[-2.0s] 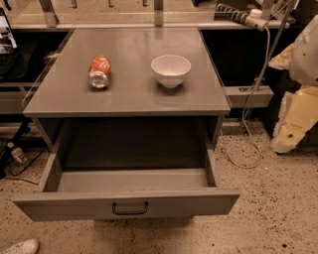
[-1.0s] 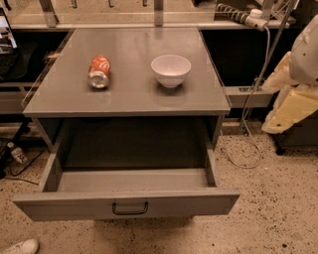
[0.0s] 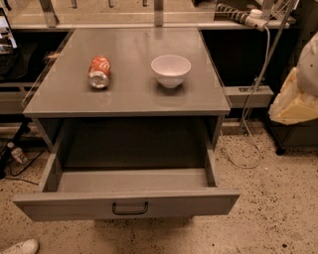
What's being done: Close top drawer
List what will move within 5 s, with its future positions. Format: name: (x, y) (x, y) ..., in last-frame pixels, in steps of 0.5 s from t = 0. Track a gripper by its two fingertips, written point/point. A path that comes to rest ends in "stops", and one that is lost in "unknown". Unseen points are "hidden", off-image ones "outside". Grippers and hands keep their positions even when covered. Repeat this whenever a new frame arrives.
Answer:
gray drawer with black handle: (130, 170) (130, 170) (130, 170) (130, 170) (130, 170) (130, 170) (130, 170) (130, 170) (130, 170) (130, 168) (131, 162)
robot gripper with yellow fingers: (269, 112)/(271, 118) (274, 141)/(276, 147) (273, 162)/(275, 168) (256, 195)/(257, 202) (240, 216)/(242, 222) (225, 224)/(226, 230) (208, 219)/(208, 225) (202, 214)/(201, 220) (196, 208)/(195, 214) (193, 201)/(190, 214) (198, 191)/(189, 225)

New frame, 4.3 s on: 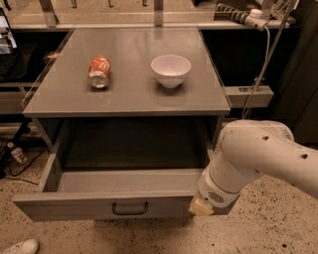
gray drawer with black handle: (130, 170) (131, 164) (131, 158) (132, 154) stops
robot gripper with yellow fingers: (192, 205)/(190, 210) (196, 195)/(190, 221) (201, 184)/(189, 233) (202, 181)/(188, 236) (197, 191)/(188, 225) (192, 202)/(188, 215) (189, 191)/(188, 196) (186, 178)/(184, 183) (183, 174)/(181, 179) stops

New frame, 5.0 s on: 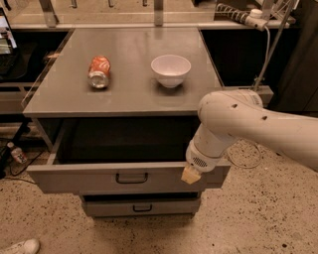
gray drawer with black handle: (132, 154) (132, 150) (132, 146) (133, 143) stops
robot gripper with yellow fingers: (184, 174)/(182, 179) (186, 167)/(181, 187) (189, 160)/(179, 194) (189, 158)/(179, 196) (183, 174)/(181, 182) (181, 169)/(179, 174) (178, 163)/(177, 168) (176, 158)/(175, 163) (173, 156)/(172, 160) stops

